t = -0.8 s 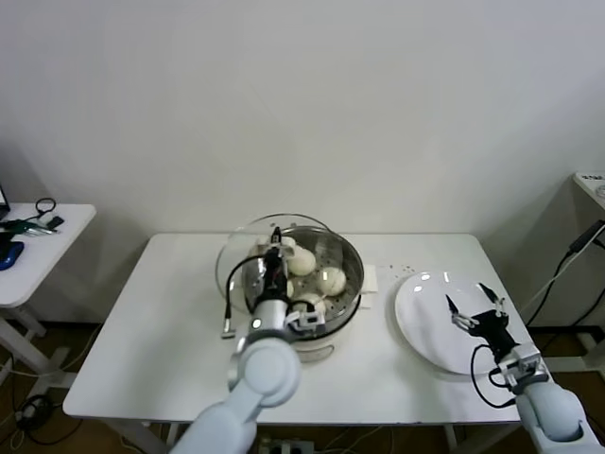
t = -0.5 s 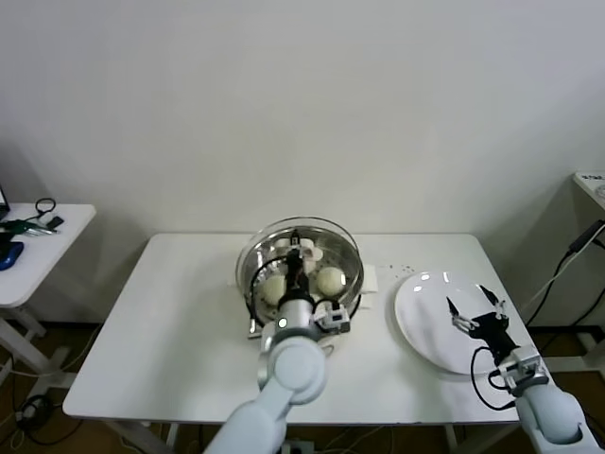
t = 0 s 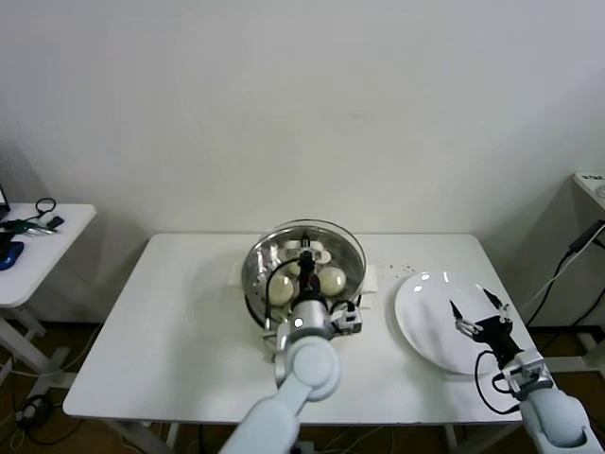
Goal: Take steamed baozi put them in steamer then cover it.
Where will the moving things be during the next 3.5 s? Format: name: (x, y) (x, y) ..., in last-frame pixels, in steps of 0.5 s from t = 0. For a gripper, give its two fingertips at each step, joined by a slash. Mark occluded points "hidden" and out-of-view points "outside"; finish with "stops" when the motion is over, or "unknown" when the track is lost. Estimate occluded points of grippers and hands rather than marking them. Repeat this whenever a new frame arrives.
robot's left gripper: (304, 231)/(305, 234) (306, 236)/(306, 238) (305, 240)/(305, 242) (303, 240)/(303, 245) (299, 233)/(302, 254) (281, 235)/(289, 264) (218, 247)/(240, 274) (172, 261)/(212, 279)
robot's right gripper: (485, 291)/(451, 302) (487, 293)/(452, 303) (489, 294)/(454, 305) (489, 296)/(455, 307) (487, 296)/(453, 307) (483, 296)/(449, 307) (480, 295)/(446, 306) (470, 296)/(436, 307)

